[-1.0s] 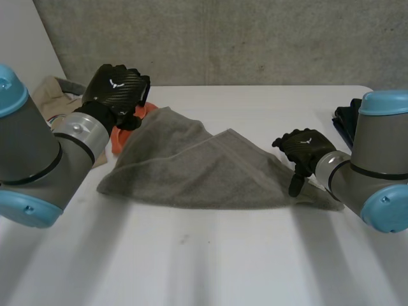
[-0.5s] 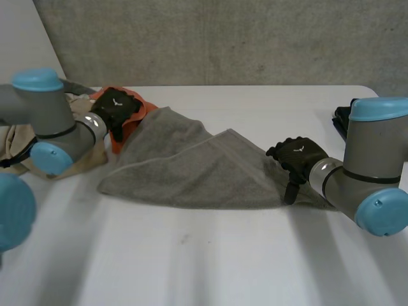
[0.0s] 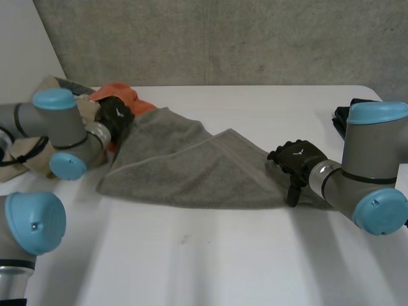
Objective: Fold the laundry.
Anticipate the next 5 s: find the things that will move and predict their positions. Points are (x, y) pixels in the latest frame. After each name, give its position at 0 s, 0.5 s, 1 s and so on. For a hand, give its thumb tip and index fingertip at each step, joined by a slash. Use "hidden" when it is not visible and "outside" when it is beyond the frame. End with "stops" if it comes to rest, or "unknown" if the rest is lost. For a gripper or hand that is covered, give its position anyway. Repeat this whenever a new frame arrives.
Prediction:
grey towel: (203, 168) (194, 166) (195, 167) (193, 164) (189, 159) (185, 153) (187, 157) (204, 124) (214, 143) (218, 171) (218, 171)
orange towel: (121, 111) (47, 87) (49, 101) (50, 108) stops
left robot hand: (120, 138)/(131, 122) outside (94, 165)/(119, 121) (102, 149)/(123, 110) (114, 122)/(130, 92) (127, 94)/(137, 73) (134, 87)/(145, 69) (138, 75)/(148, 58) (152, 147)/(171, 112) (124, 206)/(145, 152) (129, 215)/(147, 169)
right robot hand: (291, 204)/(269, 158) (290, 205)/(265, 158) (288, 202)/(259, 156) (273, 189)/(246, 149) (248, 167)/(228, 140) (223, 146)/(210, 130) (210, 155)/(199, 139) (260, 100)/(252, 84) (297, 141)/(284, 116) (322, 184)/(305, 145) (313, 189)/(297, 156)

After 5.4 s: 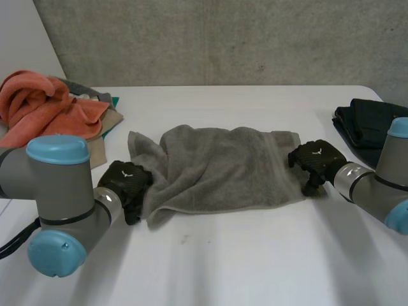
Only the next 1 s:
left robot hand: (132, 222)/(149, 182) (134, 214)/(149, 181) (114, 158)/(125, 133)
right robot hand: (307, 193)/(291, 165) (320, 174)/(309, 162) (336, 164)/(330, 154)

